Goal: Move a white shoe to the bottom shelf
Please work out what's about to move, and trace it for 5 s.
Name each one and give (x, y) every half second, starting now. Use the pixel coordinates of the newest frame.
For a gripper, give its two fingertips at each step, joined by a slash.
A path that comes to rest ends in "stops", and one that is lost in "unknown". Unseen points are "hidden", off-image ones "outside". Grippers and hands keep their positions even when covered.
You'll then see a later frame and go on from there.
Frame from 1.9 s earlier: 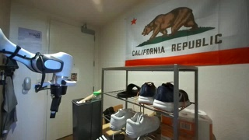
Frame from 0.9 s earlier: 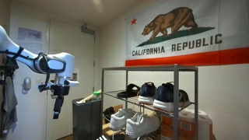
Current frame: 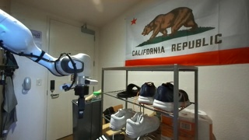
gripper: (81, 118)/(80, 114) (93, 120)/(91, 115) (102, 119)/(98, 114) (110, 116)/(105, 112) (110, 116)/(105, 112) (112, 117)/(107, 113) (116, 120)/(109, 115) (120, 115)/(114, 111) (122, 116)/(116, 112) stops

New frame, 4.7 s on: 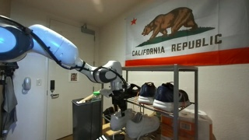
white sneaker: (122, 119) (122, 119) (122, 119) (122, 119) (122, 119) (122, 119) (121, 120) (121, 120) (118, 121) (114, 121) (110, 122)
gripper: (123, 116)/(117, 111) (124, 116)/(117, 112) (124, 117)/(117, 112) (124, 117)/(118, 112) (124, 117)/(118, 112) (121, 124)/(115, 118) (120, 125)/(115, 120) (118, 124)/(117, 123) (118, 124)/(117, 123) (113, 123)/(112, 122) (105, 122)/(104, 122)

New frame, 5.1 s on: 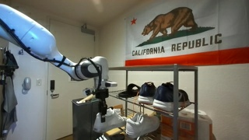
white sneaker: (109, 122) (99, 125) (92, 130) (95, 137) (103, 138) (110, 138) (117, 138) (121, 138) (124, 138) stops
gripper: (103, 122)/(103, 121) (89, 118)/(89, 117) (85, 127)/(85, 127) (90, 138)/(89, 138) outside outside outside outside outside outside outside

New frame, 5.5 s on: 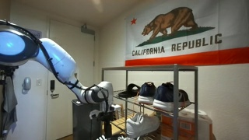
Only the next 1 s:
gripper: outside/(107, 138) (106, 128)/(101, 124) (104, 118)/(97, 114)

